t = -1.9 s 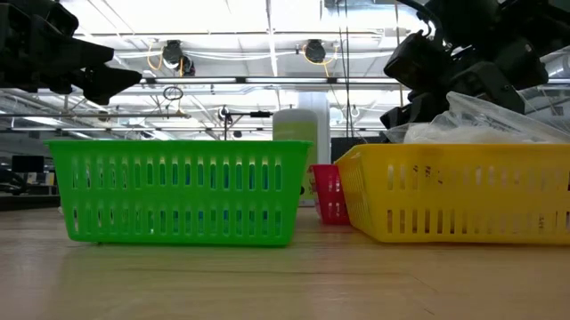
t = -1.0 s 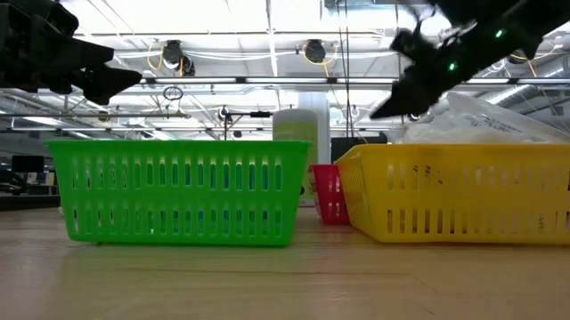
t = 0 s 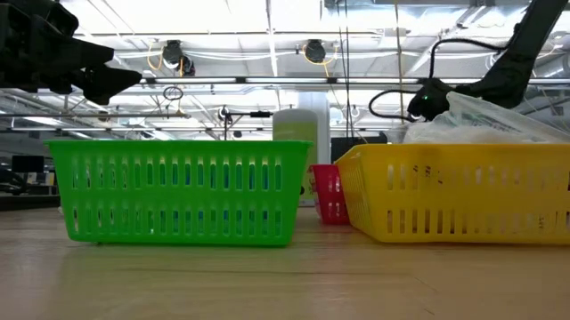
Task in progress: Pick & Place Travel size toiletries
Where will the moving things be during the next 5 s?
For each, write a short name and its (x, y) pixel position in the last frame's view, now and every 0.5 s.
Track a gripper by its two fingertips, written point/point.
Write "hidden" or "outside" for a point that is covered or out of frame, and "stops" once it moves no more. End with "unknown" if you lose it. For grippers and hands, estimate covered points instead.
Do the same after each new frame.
robot's right gripper: (398, 210)/(398, 206) (408, 219)/(409, 216) (413, 214)/(413, 212) (418, 219)/(418, 218) (397, 202)/(397, 202) (388, 192)/(388, 192) (366, 162)/(366, 163) (360, 120)/(358, 122) (354, 147)/(352, 148) (353, 162)/(352, 163) (354, 160)/(351, 162)

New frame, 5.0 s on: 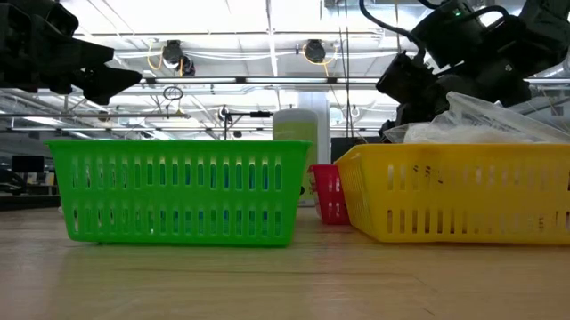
robot's right gripper: (354, 160)/(351, 162) (344, 140)/(342, 143) (362, 178)/(366, 177) (366, 202)/(365, 198) (391, 218)/(391, 216) (416, 211)/(416, 211) (442, 211)/(440, 210) (431, 215)/(431, 215) (402, 199)/(403, 199) (391, 180)/(391, 180) (376, 146)/(376, 147)

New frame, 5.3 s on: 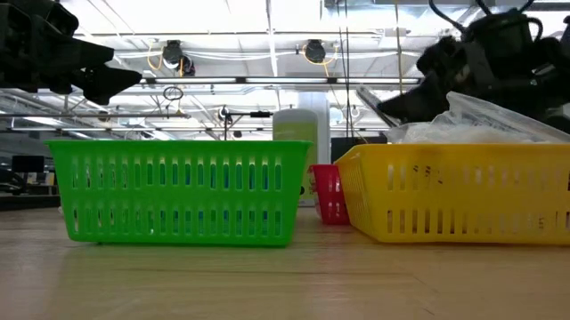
black toiletry in clear wrapper: (380, 109) (369, 123) (377, 148) (381, 149) (384, 151) (385, 154) (386, 155) (386, 155) hidden hidden hidden
robot's right gripper: (369, 105)/(368, 106) (354, 113)/(353, 114) (370, 145)/(369, 146) (372, 145)/(370, 146) (374, 149)/(373, 149) (376, 151)/(375, 151) (377, 152)/(376, 153) (378, 152)/(375, 153) (378, 151)/(373, 152) (371, 119)/(366, 123) (405, 64)/(401, 70)

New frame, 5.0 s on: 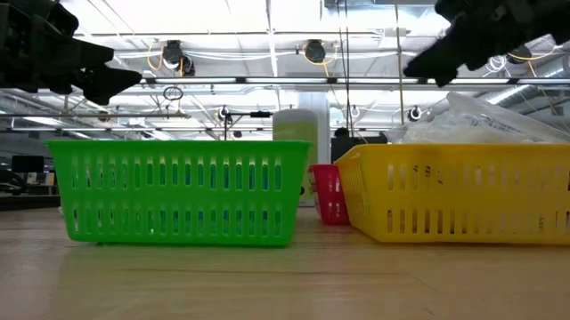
robot's left gripper: (142, 75)/(115, 56) (142, 75)/(115, 56) (142, 75)/(115, 56) (142, 75)/(115, 56) (142, 75)/(115, 56) (142, 75)/(115, 56) (142, 75)/(115, 56) (142, 53)/(115, 29) (134, 98)/(146, 72) (130, 124)/(151, 103) (105, 156)/(139, 147)
robot's right gripper: (405, 64)/(401, 70) (420, 65)/(419, 70) (434, 59)/(434, 64) (439, 66)/(437, 72) (440, 61)/(437, 67) (438, 90)/(435, 94) stops

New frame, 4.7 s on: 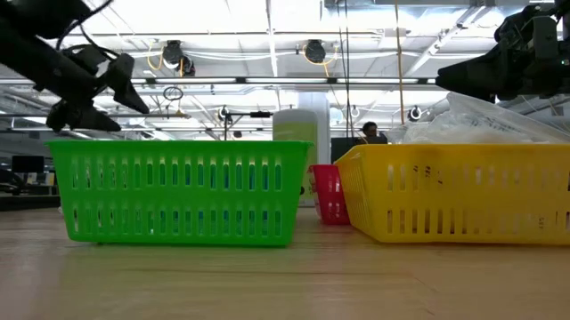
wrapped teal and white toothbrush: hidden hidden hidden hidden hidden hidden hidden hidden (193, 148) (226, 104) (256, 99)
robot's left gripper: (125, 127)/(150, 112) (97, 173)/(133, 168) (94, 202)/(129, 205) (91, 207)/(124, 212) (103, 210)/(119, 212) (113, 210)/(120, 210) (124, 200)/(125, 201) (135, 181)/(136, 181) (173, 155)/(173, 155) (246, 99)/(246, 98) (263, 90)/(262, 90)

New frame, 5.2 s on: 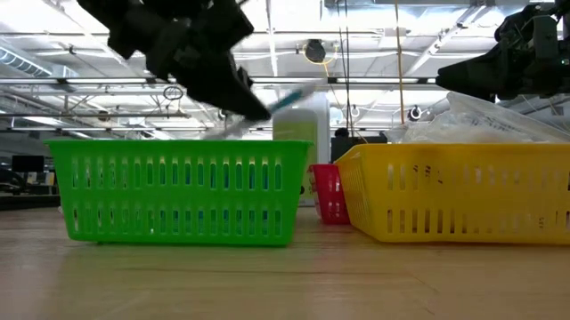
wrapped teal and white toothbrush: (262, 115) (260, 128) (257, 141) (260, 153) (265, 163) stops
robot's left gripper: (265, 116)/(264, 115) (264, 152)/(263, 152) (265, 153)/(262, 152) (268, 150)/(267, 148) (268, 152)/(267, 150) (266, 141)/(267, 138) (209, 106)/(217, 104) (174, 130)/(192, 131) (143, 167)/(165, 168) (121, 199)/(142, 206) (121, 197)/(143, 206)

